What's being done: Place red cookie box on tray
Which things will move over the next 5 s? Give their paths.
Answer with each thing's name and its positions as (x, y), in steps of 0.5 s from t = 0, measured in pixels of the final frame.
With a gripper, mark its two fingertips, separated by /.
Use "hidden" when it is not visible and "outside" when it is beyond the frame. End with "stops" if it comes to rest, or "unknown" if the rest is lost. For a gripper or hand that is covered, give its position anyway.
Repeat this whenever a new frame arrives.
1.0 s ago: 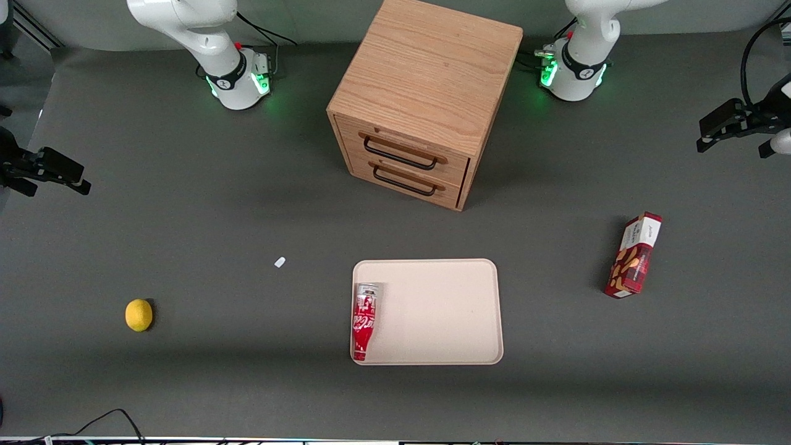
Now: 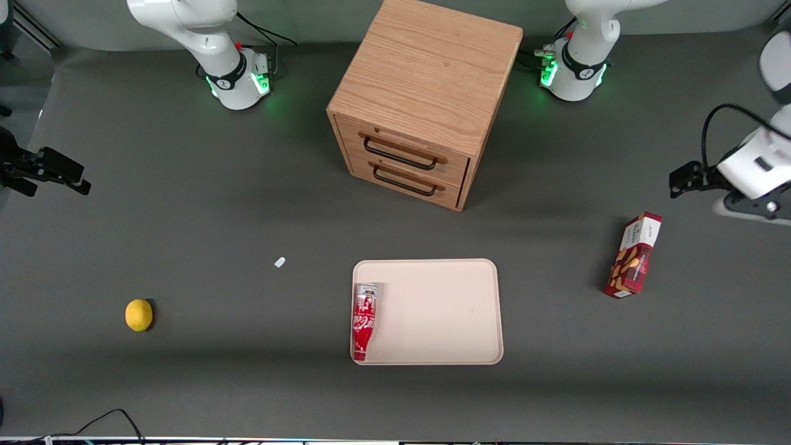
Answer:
red cookie box: (633, 256) (633, 256) (633, 256) (633, 256) (633, 256) (635, 257) (662, 262) (606, 268) (562, 277) (534, 287) (506, 298)
gripper: (672, 196)/(723, 204) (648, 235)/(690, 246) (620, 249)/(656, 259) (614, 250)/(644, 259) (624, 255)/(632, 258) (629, 258)/(636, 260) (656, 263)/(664, 265) (623, 266)/(632, 267) (542, 286)/(550, 286) (505, 303)/(513, 303) (487, 306)/(494, 306)

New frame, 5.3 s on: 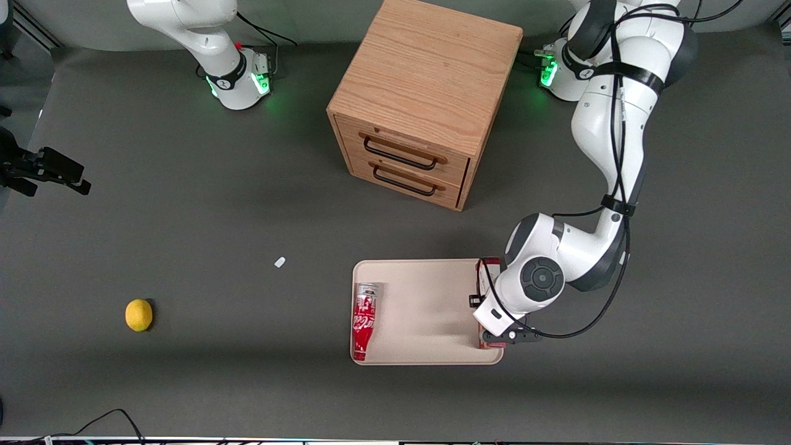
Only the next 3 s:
gripper: (486, 305)/(493, 305) (485, 307)/(492, 307) (480, 311)/(505, 310) (475, 311)/(510, 311) (490, 318)/(529, 315) (595, 286)/(641, 281) (664, 225)/(716, 222)

